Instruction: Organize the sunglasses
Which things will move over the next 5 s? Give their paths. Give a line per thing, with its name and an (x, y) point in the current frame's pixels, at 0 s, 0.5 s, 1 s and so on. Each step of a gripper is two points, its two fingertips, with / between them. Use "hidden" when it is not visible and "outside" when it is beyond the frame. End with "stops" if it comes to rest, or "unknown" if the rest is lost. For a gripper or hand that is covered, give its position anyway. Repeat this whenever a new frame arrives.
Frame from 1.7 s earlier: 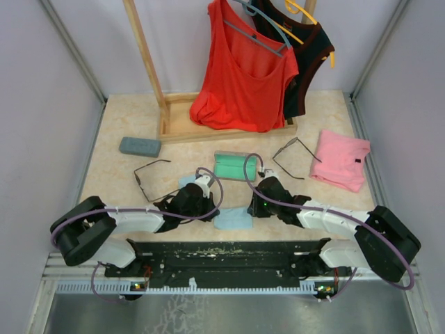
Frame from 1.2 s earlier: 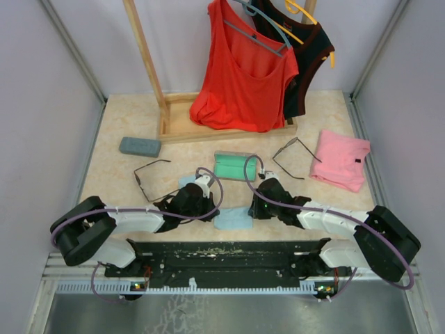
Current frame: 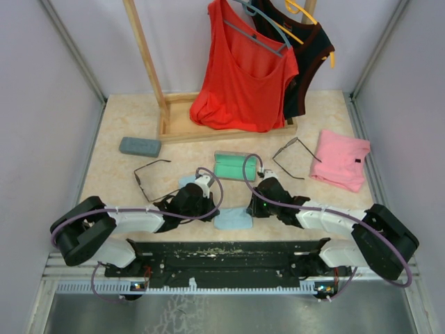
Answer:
flat light blue cleaning cloth: (233, 219) (233, 218) (233, 217) (234, 216) (235, 211) (234, 196) (233, 182) (234, 176) (235, 171) stops
robot's left gripper: (219, 212)/(219, 212) (219, 212)/(219, 212) (219, 212)/(219, 212) (218, 211)/(218, 211) (221, 204)/(221, 204) (221, 189)/(221, 189) (221, 170)/(221, 170) (222, 163)/(222, 163) stops
robot's right gripper: (247, 210)/(250, 210) (248, 210)/(251, 210) (249, 210)/(249, 210) (249, 207)/(249, 207) (250, 202)/(251, 202) (251, 188)/(251, 188) (248, 173)/(249, 173) (251, 170)/(251, 170) (251, 166)/(252, 166) stops

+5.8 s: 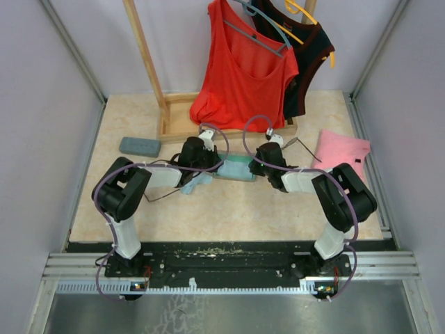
flat light blue cleaning cloth: (235, 170) (234, 169) (234, 169) (235, 170) (238, 172) (241, 174) (243, 175) stops
open green glasses case: (235, 166) (235, 166) (235, 166) (235, 167) (238, 169) (240, 171) (242, 172) stops
dark thin-framed sunglasses: (152, 181) (152, 181) (152, 181) (152, 181) (152, 181) (152, 181) (152, 181) (152, 181) (154, 181) (158, 183) (162, 182)
robot's left gripper: (222, 162)/(222, 162) (217, 159)/(222, 161) (209, 163)/(216, 164) (200, 164)/(208, 165) (189, 168)/(198, 167) (174, 172)/(185, 170) (162, 183)/(176, 176) (155, 206)/(166, 193) (153, 204)/(160, 193) (150, 203)/(153, 198) (143, 199)/(143, 199)
robot's right gripper: (250, 165)/(250, 165) (249, 159)/(253, 160) (255, 168)/(261, 169) (254, 175)/(259, 176) (260, 175)/(260, 175) (265, 178)/(267, 178) stops

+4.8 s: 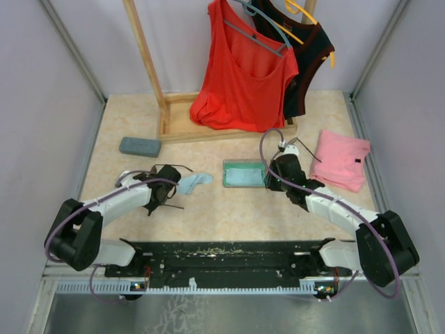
dark thin-framed sunglasses: (163, 185) (164, 176) (188, 170) (218, 195) (220, 198) (219, 200) (216, 200) (216, 199) (216, 198) (219, 201) (224, 205)
robot's left gripper: (147, 202)/(148, 201) (139, 188)/(139, 188) (168, 171)/(168, 171) (199, 186)/(199, 186) (202, 191)/(202, 191) (202, 194)/(202, 194) (204, 195)/(204, 195) (204, 196)/(204, 196) (203, 195)/(203, 195) (207, 192)/(207, 192) (216, 195)/(216, 195)
robot's right gripper: (265, 180)/(270, 180) (267, 178)/(271, 178) (265, 174)/(270, 174) (260, 191)/(265, 191) (246, 203)/(249, 202) (237, 209)/(240, 208) (228, 207)/(231, 206) (225, 201)/(228, 200) (224, 199)/(228, 198) (246, 191)/(252, 189) (239, 197)/(245, 193)

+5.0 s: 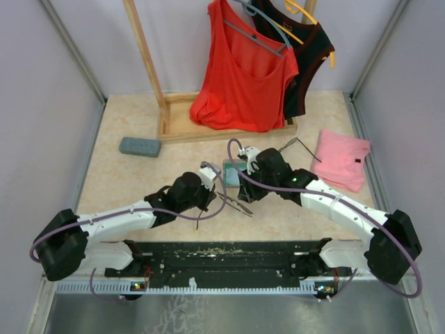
dark thin-framed sunglasses: (224, 205) (225, 206) (225, 207) (225, 208) (225, 209) (225, 209) (225, 209) (226, 209) (226, 209) (228, 209) (234, 206)
robot's left gripper: (216, 195)/(216, 195) (218, 197)/(218, 197) (218, 197)/(218, 197) (218, 198)/(218, 198) (219, 198)/(219, 198) (220, 197)/(220, 197) (220, 197)/(220, 197) (220, 197)/(220, 197) (220, 196)/(220, 196) (221, 195)/(224, 197) (219, 188)/(227, 194)
robot's right gripper: (239, 197)/(245, 193) (234, 200)/(240, 197) (235, 201)/(239, 198) (237, 202)/(241, 198) (234, 204)/(239, 200) (233, 203)/(238, 198) (234, 206)/(239, 202) (234, 206)/(238, 203) (235, 206)/(237, 204) (237, 205)/(237, 205) (238, 202)/(238, 202)

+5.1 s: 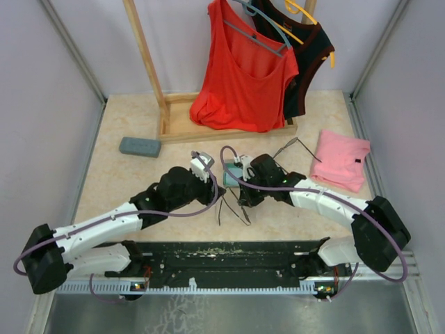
dark thin-framed sunglasses: (235, 205) (235, 197) (232, 193) (230, 191) (230, 189) (238, 189) (250, 191) (257, 195) (261, 199) (264, 202) (267, 204)
robot's left gripper: (217, 184)/(226, 190) (205, 186)/(212, 187) (210, 193)/(215, 194) (219, 198)/(223, 199) (227, 203)/(230, 204) (226, 200)/(231, 203) (218, 189)/(224, 192) (205, 175)/(213, 177) (221, 150)/(230, 157) (244, 136)/(250, 151) (245, 147)/(249, 164)
robot's right gripper: (239, 203)/(240, 203) (242, 194)/(242, 194) (239, 190)/(240, 190) (234, 187)/(234, 187) (229, 185)/(229, 185) (235, 184)/(235, 184) (249, 186)/(250, 186) (256, 190)/(256, 190) (261, 194)/(261, 194) (267, 198)/(267, 198) (268, 200)/(269, 200)

